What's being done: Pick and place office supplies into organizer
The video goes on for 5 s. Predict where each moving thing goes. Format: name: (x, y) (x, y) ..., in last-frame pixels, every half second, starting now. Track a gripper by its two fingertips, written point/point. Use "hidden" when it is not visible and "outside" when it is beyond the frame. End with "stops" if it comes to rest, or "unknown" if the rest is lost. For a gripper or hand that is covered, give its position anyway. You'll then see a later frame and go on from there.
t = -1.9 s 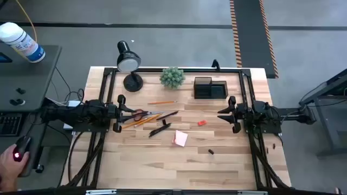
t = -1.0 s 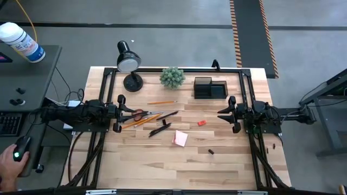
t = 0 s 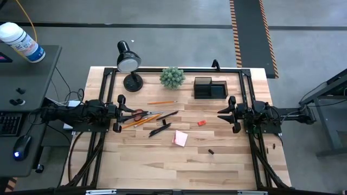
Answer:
robot's left gripper: (137, 112)/(136, 116) (137, 112)/(136, 116) (137, 112)/(136, 116) (137, 112)/(136, 116) (137, 112)/(136, 116) (137, 112)/(136, 116) (137, 112)/(136, 116) (137, 111)/(137, 115) (137, 110)/(137, 113) (137, 110)/(137, 113) (133, 104)/(133, 108)
robot's right gripper: (217, 116)/(217, 113) (217, 116)/(217, 113) (217, 116)/(217, 113) (217, 116)/(217, 113) (217, 116)/(217, 113) (217, 116)/(217, 113) (217, 116)/(217, 113) (217, 116)/(217, 113) (217, 116)/(217, 113) (217, 117)/(217, 114) (222, 111)/(222, 107)

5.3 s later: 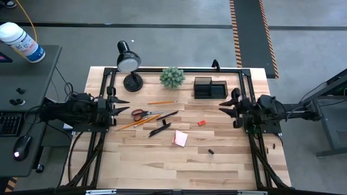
robot's left gripper: (130, 103)/(130, 106) (138, 111)/(138, 114) (145, 122)/(144, 125) (149, 127)/(148, 130) (150, 124)/(149, 127) stops
robot's right gripper: (219, 108)/(218, 105) (211, 121)/(211, 117) (217, 135)/(217, 132) (219, 146)/(219, 143) (217, 148)/(217, 145) (214, 153)/(216, 147) (212, 153)/(214, 147) (211, 151)/(213, 146) (209, 152)/(211, 147) (210, 154)/(212, 149) (212, 154)/(212, 152)

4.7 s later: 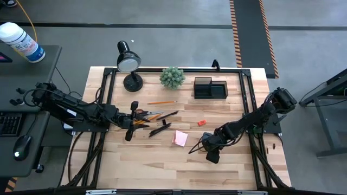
robot's left gripper: (151, 122)/(150, 126) (151, 122)/(150, 126) (151, 122)/(150, 126) (151, 122)/(150, 126) (151, 122)/(150, 125) (151, 113)/(151, 117) (151, 109)/(151, 112) (148, 103)/(149, 106) stops
robot's right gripper: (210, 154)/(212, 149) (211, 154)/(211, 153) (207, 140)/(207, 139) (207, 103)/(207, 103) (207, 89)/(207, 89) (206, 86)/(207, 86) (205, 86)/(206, 86) (205, 87)/(205, 87) (206, 89)/(206, 89) (208, 91)/(208, 89) (203, 98)/(204, 95)

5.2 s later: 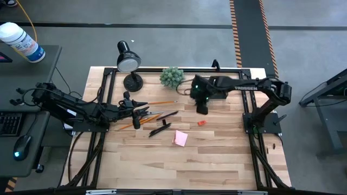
robot's left gripper: (148, 103)/(149, 106) (149, 108)/(149, 112) (148, 109)/(149, 112) (148, 109)/(149, 112) (148, 111)/(148, 115) stops
robot's right gripper: (195, 105)/(195, 103) (178, 121)/(177, 118) (172, 126)/(171, 124) (165, 125)/(164, 122) (161, 125)/(160, 122) (160, 123)/(159, 120) (161, 124)/(160, 121) stops

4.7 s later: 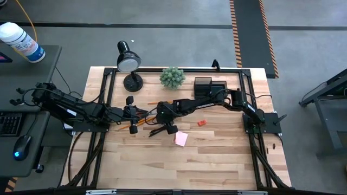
robot's right gripper: (162, 124)/(161, 121) (163, 123)/(163, 123) (164, 123)/(164, 123) (174, 112)/(174, 112) (192, 90)/(192, 90) (204, 88)/(204, 88) (204, 91)/(204, 91) (204, 92)/(205, 89) (202, 103)/(202, 99) (201, 119)/(200, 115) (200, 124)/(199, 120)

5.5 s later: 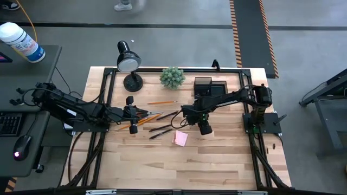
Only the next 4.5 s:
robot's right gripper: (201, 125)/(200, 122) (200, 125)/(198, 122) (200, 126)/(199, 123) (202, 125)/(202, 123) (205, 111)/(205, 109) (204, 94)/(204, 92) (204, 94)/(204, 92) (202, 95)/(201, 92) (202, 96)/(202, 90) (199, 96)/(198, 91)

